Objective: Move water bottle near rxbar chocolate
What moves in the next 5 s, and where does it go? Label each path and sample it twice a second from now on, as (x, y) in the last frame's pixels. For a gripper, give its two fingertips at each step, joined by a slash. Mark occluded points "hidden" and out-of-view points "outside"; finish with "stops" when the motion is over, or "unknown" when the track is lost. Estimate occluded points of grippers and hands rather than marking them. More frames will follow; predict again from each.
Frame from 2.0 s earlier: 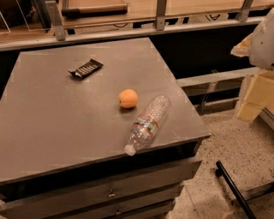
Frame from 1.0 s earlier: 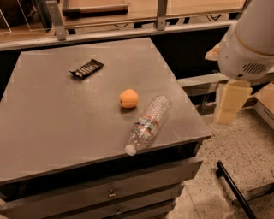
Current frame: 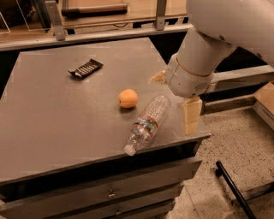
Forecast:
clear plastic water bottle: (149, 123) (149, 123) (149, 123) (149, 123) (149, 123) (149, 124) (148, 123) (147, 113) (142, 92) (124, 62) (107, 51)
robot gripper: (149, 81)/(188, 135) (135, 91)/(182, 140) (131, 95)/(180, 144) (129, 98)/(180, 144) (126, 104)/(181, 145) (133, 112)/(167, 140) (137, 116)/(159, 135) (137, 106)/(159, 125) (131, 83)/(155, 101) (113, 55)/(135, 72) (98, 43)/(117, 61)

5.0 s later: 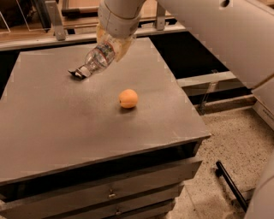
clear plastic water bottle: (107, 51) (105, 53) (94, 59) (85, 65) (87, 68) (91, 69) (94, 68) (94, 68) (96, 70) (99, 72) (99, 72)
robot gripper: (98, 43)/(117, 61) (96, 45)/(115, 63) (85, 53)/(102, 70) (76, 59)/(92, 76) (78, 62)/(94, 78) (83, 64)/(98, 79) (85, 62)/(101, 77) (82, 59)/(101, 78) (77, 53)/(107, 81) (73, 47)/(112, 85) (74, 40)/(116, 82)

